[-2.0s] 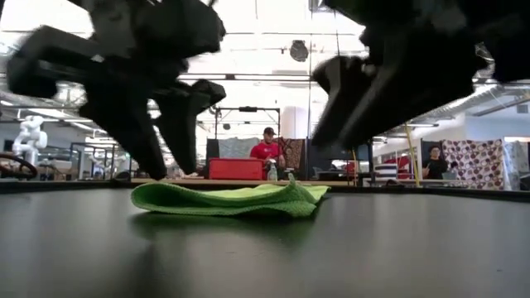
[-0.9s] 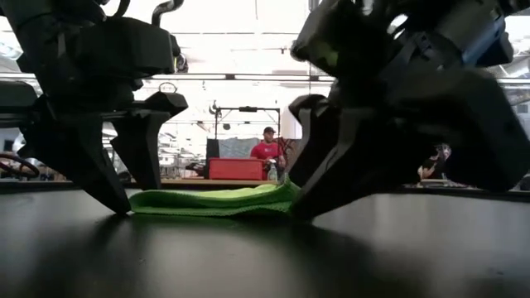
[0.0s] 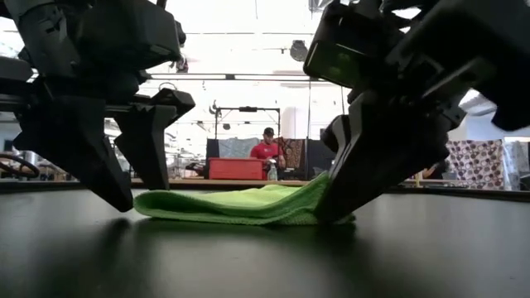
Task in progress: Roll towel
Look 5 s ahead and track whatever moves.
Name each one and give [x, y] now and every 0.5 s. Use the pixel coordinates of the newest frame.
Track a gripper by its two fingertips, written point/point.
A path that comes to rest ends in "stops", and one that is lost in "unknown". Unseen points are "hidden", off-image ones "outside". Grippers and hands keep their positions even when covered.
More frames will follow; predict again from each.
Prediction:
green towel: [245, 204] [284, 199] [318, 189] [319, 189] [319, 192] [323, 196] [325, 196] [325, 197] [347, 199] [369, 201] [381, 202]
left gripper: [126, 211]/[164, 196] [158, 199]/[185, 189] [179, 176]/[205, 173] [191, 182]/[222, 163] [210, 196]/[236, 173] [238, 197]/[250, 184] [228, 219]/[251, 187] [238, 209]/[245, 201] [247, 205]/[253, 198] [256, 200]/[262, 194] [259, 196]/[264, 191]
right gripper: [323, 220]/[320, 208] [365, 200]/[366, 188] [384, 183]/[389, 174] [380, 185]/[386, 176] [378, 187]/[383, 178] [383, 191]/[388, 181] [383, 191]/[388, 181] [386, 196]/[390, 185] [432, 201]/[430, 190] [478, 206]/[471, 194] [498, 207]/[489, 195]

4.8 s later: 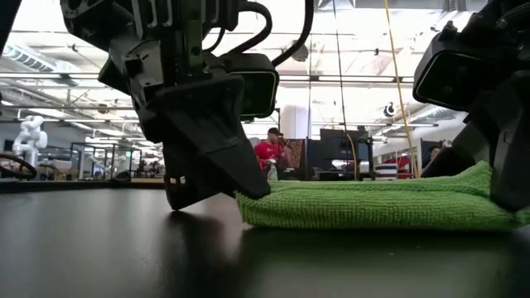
green towel: [383, 202] [378, 202] [371, 202] [358, 202] [344, 203] [333, 204] [325, 206] [316, 207] [335, 212] [330, 209] [325, 208]
left gripper: [262, 197]/[267, 192] [255, 194]/[261, 190] [249, 188]/[254, 185] [241, 197]/[247, 194] [239, 201]/[245, 197] [232, 195]/[239, 191] [224, 183]/[231, 178] [215, 171]/[222, 166] [176, 158]/[197, 157] [161, 189]/[203, 178] [156, 226]/[210, 201]
right gripper: [505, 209]/[495, 197] [487, 203]/[480, 192] [499, 157]/[490, 150] [528, 195]/[501, 172] [503, 210]/[446, 182] [480, 221]/[426, 191] [459, 228]/[428, 201] [439, 234]/[431, 210] [494, 246]/[478, 223] [470, 238]/[456, 218] [450, 231]/[439, 214]

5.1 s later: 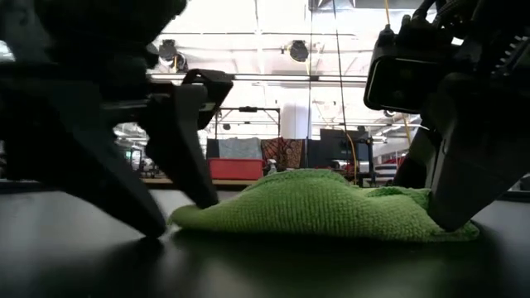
green towel: [325, 208] [341, 205] [330, 203] [342, 194] [351, 193] [349, 192] [345, 195] [341, 198] [337, 201] [331, 204] [326, 206]
left gripper: [157, 236]/[211, 207] [222, 220]/[243, 192] [197, 227]/[203, 207] [179, 231]/[188, 216] [177, 220]/[187, 209] [191, 196]/[200, 190] [199, 191]/[208, 185] [207, 186]/[216, 181] [213, 181]/[223, 176] [209, 176]/[227, 169] [205, 171]/[231, 163]
right gripper: [447, 230]/[437, 214] [456, 230]/[445, 214] [452, 229]/[441, 213] [490, 181]/[473, 166] [528, 160]/[507, 140] [524, 205]/[488, 167] [492, 215]/[453, 173] [461, 225]/[417, 180] [435, 233]/[393, 187] [433, 236]/[409, 201] [430, 239]/[426, 214]

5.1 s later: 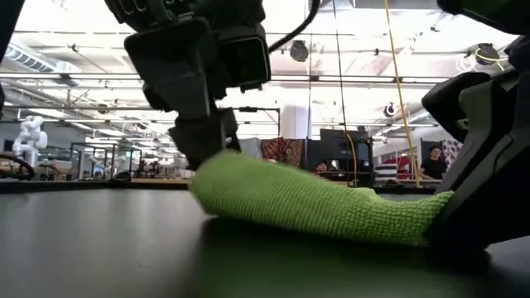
green towel: [325, 207] [313, 211] [301, 214] [291, 211] [281, 207] [249, 209] [258, 205] [282, 201] [296, 196] [295, 194] [291, 193]
left gripper: [204, 170]/[232, 161] [162, 177]/[219, 164] [128, 186]/[204, 170] [128, 205]/[178, 189] [128, 223]/[153, 209] [89, 232]/[108, 219] [97, 230]/[115, 216] [147, 223]/[159, 210] [205, 213]/[212, 204] [234, 205]/[239, 199] [237, 201]/[242, 196]
right gripper: [430, 240]/[429, 217] [417, 247]/[414, 223] [405, 248]/[400, 224] [392, 227]/[385, 206] [379, 206]/[370, 188] [377, 191]/[368, 176] [327, 134]/[322, 126] [299, 180]/[292, 176] [301, 185]/[294, 182] [295, 187]/[288, 184] [297, 170]/[291, 167]

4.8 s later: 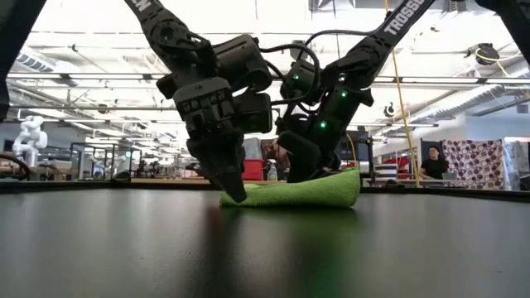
green towel: [293, 193] [288, 192] [285, 192] [280, 191] [277, 195] [268, 194] [270, 194] [274, 195] [279, 195] [284, 194] [286, 194]
left gripper: [239, 202]/[244, 197] [234, 199]/[239, 194] [233, 195]/[237, 190] [229, 194]/[234, 190] [224, 195]/[229, 191] [224, 195]/[229, 191] [226, 175]/[248, 173] [234, 171]/[255, 169] [247, 177]/[254, 175] [255, 163]/[260, 160] [229, 137]/[252, 143]
right gripper: [296, 187]/[289, 184] [298, 145]/[293, 141] [326, 119]/[323, 115] [354, 166]/[335, 158] [337, 209]/[330, 192] [318, 207]/[317, 199] [325, 208]/[324, 200] [332, 209]/[330, 201] [339, 208]/[336, 200] [346, 205]/[342, 198] [347, 202]/[343, 195]

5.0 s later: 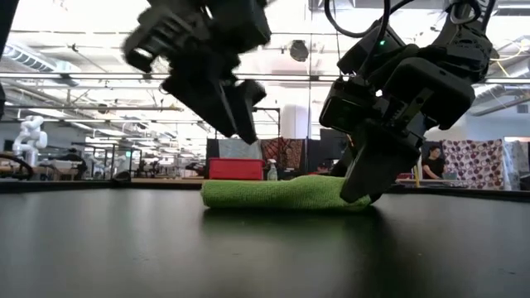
green towel: [286, 194] [285, 193] [284, 193] [289, 193] [286, 191] [286, 188] [283, 190] [276, 191] [270, 192] [265, 193] [260, 195]
left gripper: [229, 137]/[252, 143] [214, 170]/[236, 168] [204, 199]/[224, 187] [215, 207]/[227, 193] [212, 203]/[219, 194] [210, 201]/[216, 194] [207, 200]/[213, 195] [201, 197]/[207, 192] [198, 195]/[204, 191] [195, 195]/[201, 191] [192, 195]/[197, 191]
right gripper: [347, 202]/[343, 195] [345, 199]/[341, 193] [344, 198]/[340, 192] [344, 197]/[340, 192] [344, 188]/[340, 183] [347, 178]/[343, 173] [360, 188]/[356, 180] [381, 158]/[363, 155] [377, 149]/[352, 146] [357, 176]/[336, 165] [338, 203]/[320, 183]

